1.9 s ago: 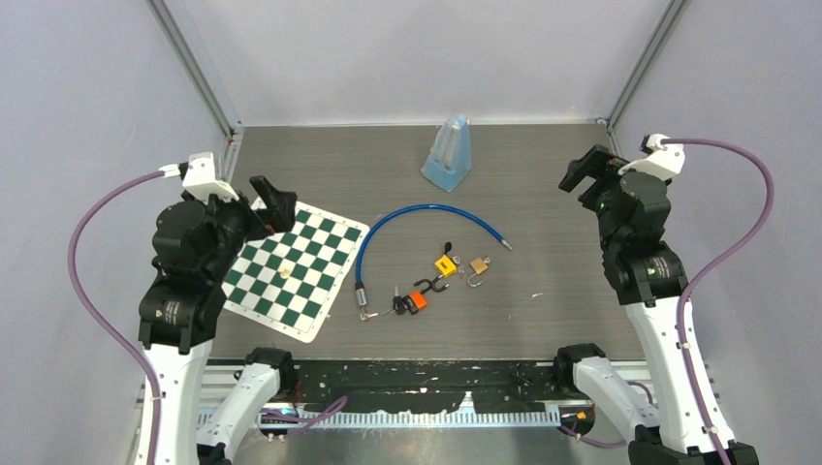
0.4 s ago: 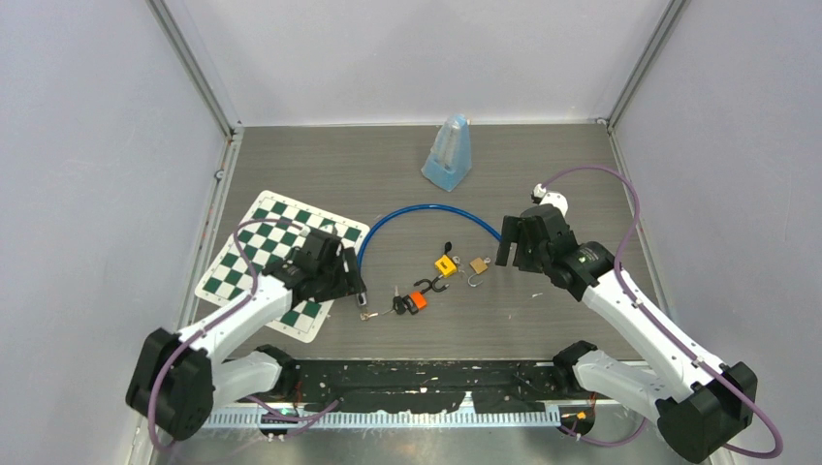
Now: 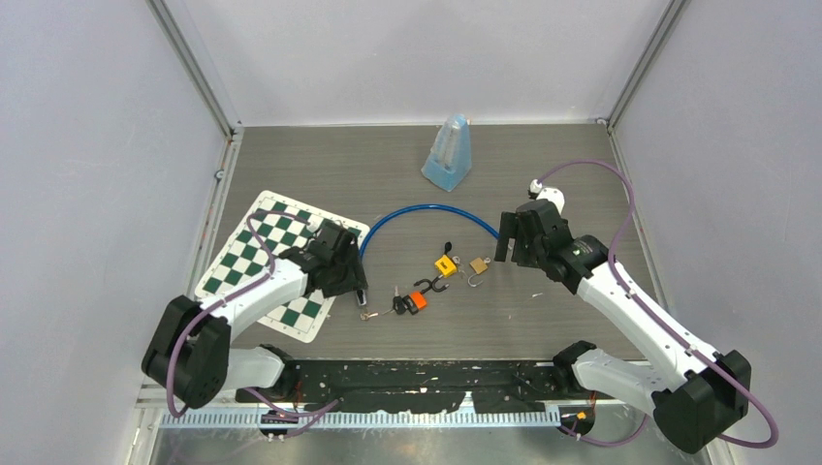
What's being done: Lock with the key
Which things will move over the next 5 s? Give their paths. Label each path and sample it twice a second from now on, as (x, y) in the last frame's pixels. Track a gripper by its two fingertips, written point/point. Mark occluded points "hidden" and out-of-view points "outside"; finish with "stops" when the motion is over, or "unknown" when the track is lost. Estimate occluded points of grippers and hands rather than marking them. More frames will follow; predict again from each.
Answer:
blue cable lock: (433, 257) (433, 257) (433, 257) (432, 255) (429, 245) (428, 241) (428, 241) (426, 239) (421, 229) (426, 185) (419, 145)
small silver keys: (367, 315) (367, 315) (367, 315) (367, 312) (352, 300) (345, 294) (345, 294) (347, 293) (350, 291) (354, 265) (379, 246)
robot's left gripper: (344, 291)/(365, 284) (353, 285)/(367, 281) (354, 280)/(364, 278) (359, 273)/(361, 273) (355, 263)/(357, 263) (352, 249)/(353, 250) (353, 248)/(355, 248) (354, 249)/(356, 249) (357, 248)/(358, 248) (355, 216)/(357, 217) (364, 185)/(365, 185)
robot's right gripper: (501, 249)/(537, 254) (499, 246)/(534, 250) (498, 246)/(532, 249) (493, 247)/(526, 246) (483, 229)/(513, 226) (473, 224)/(500, 213) (485, 233)/(502, 225) (490, 232)/(495, 230) (487, 223)/(489, 223) (496, 183)/(498, 182) (482, 145)/(484, 145)

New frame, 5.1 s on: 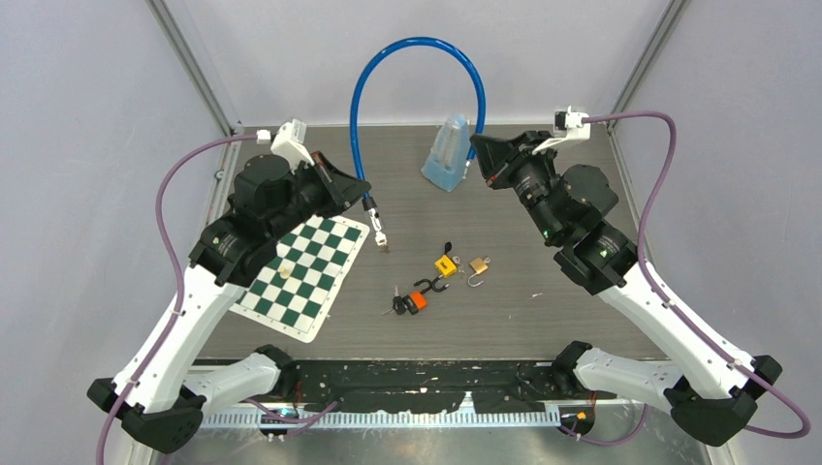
blue cable lock: (417, 139) (381, 115) (366, 118) (361, 123) (361, 126) (362, 133) (362, 142) (357, 147) stops
small silver keys: (383, 243) (405, 215) (414, 211) (418, 212) (420, 213) (421, 216) (426, 218) (424, 218) (424, 218) (429, 217) (423, 222)
robot's left gripper: (367, 184)/(369, 183) (377, 160)/(378, 158) (383, 161)/(383, 159) (385, 164)/(386, 162) (387, 166)/(388, 164) stops
robot's right gripper: (475, 138)/(478, 137) (426, 135)/(429, 134) (406, 141)/(408, 139) (399, 145)/(401, 143) (399, 145)/(402, 144) (401, 155)/(404, 153) (405, 162)/(407, 160) (403, 171)/(405, 168) (401, 168)/(404, 165) (410, 160)/(412, 158) (405, 172)/(407, 169)

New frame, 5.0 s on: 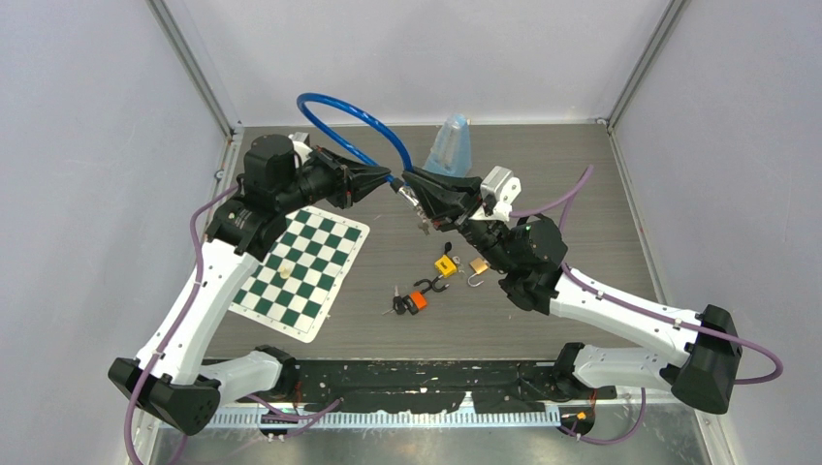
blue cable lock: (360, 152) (358, 149) (358, 150) (363, 158) (362, 158) (366, 149) (367, 139) (376, 128) (374, 123) (371, 116) (372, 112)
small silver keys: (423, 222) (424, 222) (424, 222) (422, 227) (422, 225) (423, 220) (423, 215) hidden hidden (405, 204) (403, 203)
robot's left gripper: (389, 172)/(389, 170) (387, 175)/(387, 173) (385, 177)/(386, 176) (386, 177)/(386, 176) (385, 176)/(385, 174) (383, 174)/(383, 172) (379, 176)/(380, 175) (376, 174)/(376, 173) (373, 174)/(373, 172) (364, 161)/(364, 160) (365, 158)/(365, 156)
robot's right gripper: (406, 171)/(408, 169) (407, 168)/(409, 166) (405, 169)/(407, 167) (411, 186)/(413, 184) (412, 184)/(414, 181) (413, 177)/(415, 176) (408, 179)/(416, 173) (400, 181)/(424, 163) (398, 189)/(427, 167) (405, 210)/(426, 193) (398, 209)/(417, 195)

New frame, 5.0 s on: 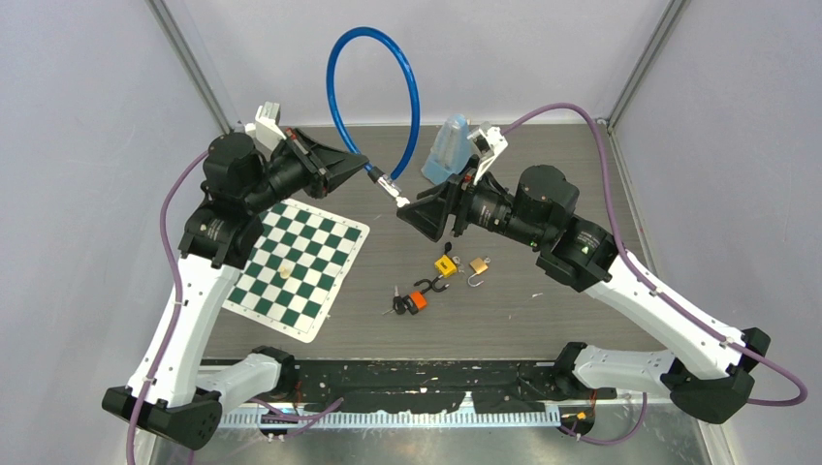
blue cable lock: (372, 112) (375, 108) (373, 108) (370, 106) (370, 108) (367, 113) (365, 114) (368, 134) (398, 208) (396, 214) (394, 223)
small silver keys: (403, 203) (403, 207) (402, 210) (402, 207) (402, 206) (401, 199) (400, 202) (410, 199) (421, 182) (405, 199) (401, 214)
robot's left gripper: (365, 158)/(365, 157) (366, 155)/(366, 154) (366, 154)/(366, 153) (364, 152)/(365, 151) (363, 152)/(364, 151) (359, 156)/(360, 154) (351, 157)/(352, 156) (342, 160)/(344, 159) (370, 216)/(372, 215) (368, 222)/(369, 221) (358, 227)/(372, 220)
robot's right gripper: (399, 210)/(417, 195) (396, 205)/(408, 197) (394, 204)/(399, 200) (393, 210)/(401, 201) (398, 201)/(399, 201) (400, 197)/(401, 196) (403, 204)/(404, 203) (423, 201)/(424, 200) (426, 186)/(427, 185) (407, 204)/(408, 204) (400, 209)/(401, 209)

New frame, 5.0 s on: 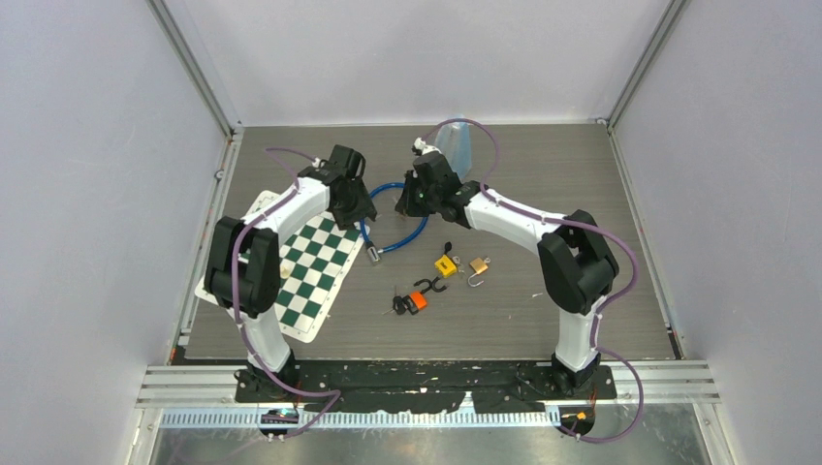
brass padlock: (478, 270) (478, 270) (478, 270) (478, 270) (478, 270) (477, 270) (478, 270) (475, 261) (446, 246) (423, 253) hidden
robot's left gripper: (356, 226)/(372, 218) (329, 227)/(361, 213) (332, 255)/(368, 253) (362, 269)/(394, 276) (362, 267)/(394, 274) (360, 266)/(392, 273) (358, 265)/(390, 271) (358, 263)/(390, 270) (356, 236)/(389, 238) (367, 238)/(392, 235) (380, 260)/(399, 253)
robot's right gripper: (398, 209)/(399, 209) (393, 218)/(409, 217) (433, 232)/(451, 233) (465, 267)/(488, 274) (471, 260)/(493, 272) (469, 258)/(486, 269) (470, 261)/(488, 269) (471, 259)/(485, 263) (436, 234)/(449, 233) (405, 252)/(413, 241) (397, 260)/(402, 245)

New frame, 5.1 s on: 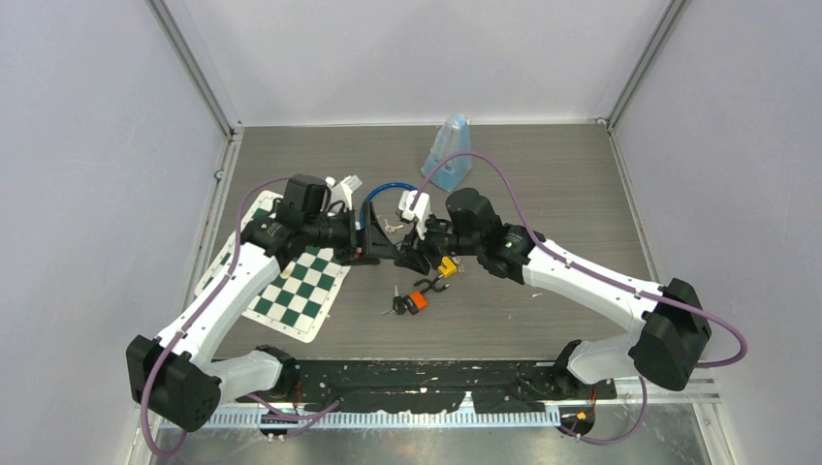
brass padlock: hidden hidden hidden hidden (390, 244) (392, 237) (391, 215) (388, 190) (385, 175) (387, 170) (390, 171)
robot's left gripper: (380, 261)/(399, 254) (387, 253)/(399, 246) (390, 257)/(401, 252) (398, 258)/(399, 258) (396, 247)/(397, 246) (389, 231)/(390, 230) (383, 204)/(384, 205) (377, 185)/(378, 187) (375, 172)/(376, 175) (380, 176)/(381, 178) (383, 179)/(384, 181)
robot's right gripper: (396, 261)/(401, 247) (393, 267)/(397, 252) (390, 260)/(395, 244) (390, 262)/(395, 247) (391, 254)/(404, 229) (407, 225)/(424, 214) (409, 199)/(418, 205) (418, 153)/(422, 164) (410, 163)/(418, 172) (410, 155)/(414, 165) (403, 161)/(408, 165)

